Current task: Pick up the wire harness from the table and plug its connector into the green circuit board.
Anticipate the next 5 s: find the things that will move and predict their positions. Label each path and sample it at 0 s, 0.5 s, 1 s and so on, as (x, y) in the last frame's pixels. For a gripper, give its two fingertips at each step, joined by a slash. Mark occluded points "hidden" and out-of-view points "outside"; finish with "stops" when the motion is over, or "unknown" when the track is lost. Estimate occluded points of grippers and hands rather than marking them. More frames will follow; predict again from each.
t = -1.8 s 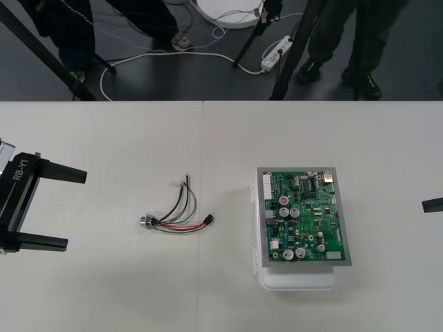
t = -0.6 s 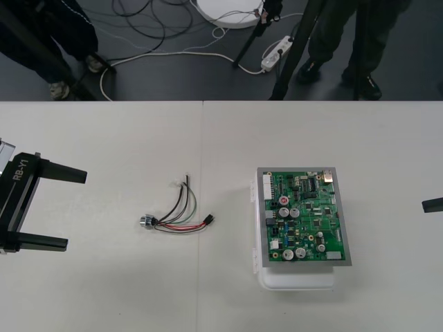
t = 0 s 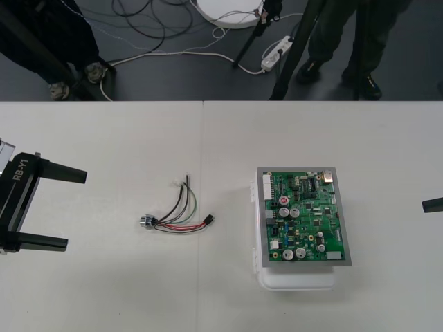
robot's left gripper: (62, 244)/(81, 185) (62, 244)/(81, 185) (63, 252)/(81, 193) (66, 248)/(81, 193) (83, 250)/(99, 201) (107, 253)/(120, 207) (123, 253)/(132, 211) (129, 247)/(137, 208) (125, 244)/(134, 207) (134, 243)/(143, 207) (137, 248)/(147, 212)
robot's right gripper: (442, 273)/(421, 209) (442, 273)/(421, 209) (442, 273)/(421, 209) (442, 273)/(421, 209) (439, 276)/(418, 212) (425, 254)/(415, 194) (413, 236)/(408, 179) (401, 237)/(397, 182) (382, 239)/(377, 185) (384, 240)/(377, 186) (387, 243)/(378, 189)

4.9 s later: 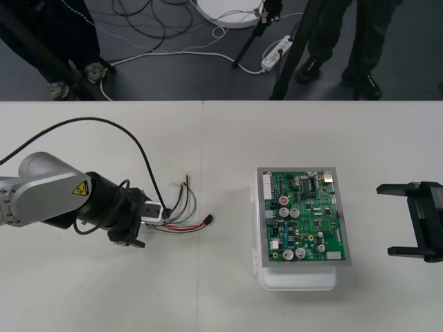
wire harness: (178, 211) (178, 211) (178, 212) (178, 211) (179, 207) (179, 202) (179, 196) (172, 186) (187, 176) (209, 183) (224, 206)
robot's left gripper: (137, 247)/(147, 211) (140, 250)/(150, 214) (139, 249)/(149, 213) (142, 236)/(146, 224) (145, 235)/(149, 222) (148, 231)/(151, 219) (146, 218)/(149, 206) (134, 202)/(138, 190) (139, 195)/(143, 182) (166, 210)/(171, 197) (174, 238)/(183, 221)
robot's right gripper: (388, 243)/(378, 189) (387, 236)/(380, 182) (391, 232)/(383, 177) (385, 232)/(378, 178) stops

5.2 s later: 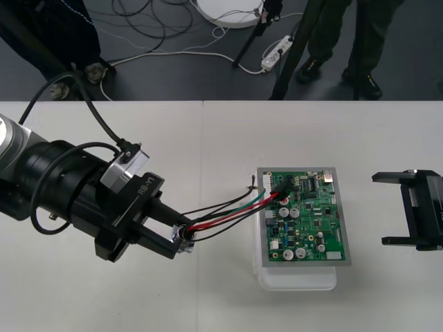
wire harness: (229, 216) (226, 248) (227, 273) (240, 270) (247, 255) (253, 243) (253, 243) (253, 243) (256, 246) (262, 248) (278, 249)
robot's left gripper: (172, 255)/(183, 236) (146, 300)/(162, 282) (151, 312)/(169, 293) (162, 314)/(180, 294) (177, 297)/(192, 278) (181, 291)/(196, 272) (182, 290)/(196, 272) (182, 290)/(196, 272) (182, 290)/(196, 272) (180, 293)/(198, 269) (165, 311)/(209, 256)
robot's right gripper: (382, 233)/(374, 178) (381, 230)/(369, 173) (383, 232)/(359, 172) (375, 240)/(345, 173) (360, 239)/(327, 164) (340, 252)/(304, 176) (347, 268)/(301, 183) (347, 269)/(300, 185) (326, 232)/(319, 219) stops

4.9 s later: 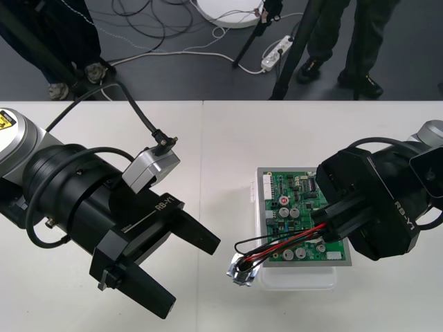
wire harness: (278, 249) (276, 249) (297, 244) (303, 213) (292, 190) (280, 186) (272, 192) (260, 192) (251, 188) (241, 190) (233, 194)
robot's left gripper: (165, 311)/(209, 256) (170, 305)/(211, 251) (196, 267)/(223, 210) (202, 238)/(214, 182) (212, 221)/(214, 160) (222, 220)/(221, 156) (235, 226)/(236, 159) (237, 230)/(238, 162) (237, 230)/(238, 162) (240, 229)/(241, 160) (244, 228)/(245, 158)
robot's right gripper: (326, 229)/(321, 220) (328, 227)/(323, 218) (348, 224)/(343, 214) (370, 201)/(367, 191) (329, 176)/(329, 168) (305, 170)/(306, 162) (298, 183)/(299, 175) (284, 185)/(284, 178) (277, 181)/(278, 173) (264, 182)/(265, 174) (250, 186)/(251, 178)

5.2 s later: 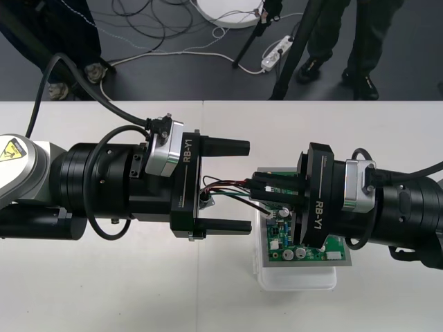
wire harness: (230, 194) (230, 194) (232, 199) (234, 201) (234, 200) (235, 200) (233, 199) (223, 201) (209, 210) (192, 209) (172, 209)
robot's left gripper: (245, 229)/(246, 159) (245, 229)/(246, 160) (245, 202)/(246, 183) (245, 194)/(246, 191) (246, 194)/(246, 191) (246, 193)/(246, 190) (244, 189)/(244, 187) (231, 190)/(231, 188) (214, 200)/(214, 198) (196, 202)/(196, 200) (171, 201)/(171, 199)
robot's right gripper: (249, 187)/(251, 179) (251, 188)/(252, 180) (255, 188)/(256, 180) (256, 188)/(257, 180) (254, 206)/(259, 162) (253, 224)/(261, 150) (264, 227)/(270, 156) (285, 229)/(288, 167) (335, 254)/(327, 197) (367, 257)/(358, 205) (385, 262)/(380, 212)

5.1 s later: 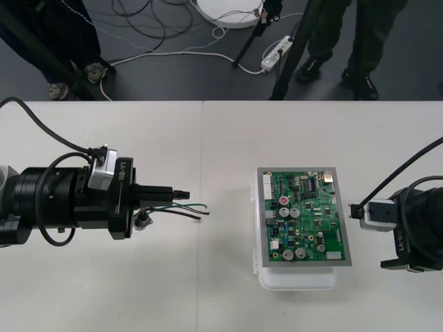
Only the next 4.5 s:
wire harness: (168, 210) (171, 219) (188, 235) (212, 235) (225, 231) (229, 230) (230, 230) (233, 228) stops
robot's left gripper: (169, 202)/(169, 200) (168, 214)/(168, 212) (184, 233)/(184, 232) (211, 234)/(212, 232) (229, 227)/(229, 226) (236, 230)/(236, 228) (237, 228)/(237, 226) (241, 226)/(241, 225) (242, 230)/(243, 229) (244, 229)/(244, 228)
robot's right gripper: (382, 258)/(377, 209) (372, 243)/(369, 197) (365, 235)/(359, 190) (362, 234)/(350, 190) (355, 237)/(344, 193) (354, 239)/(343, 196) (351, 239)/(339, 196) stops

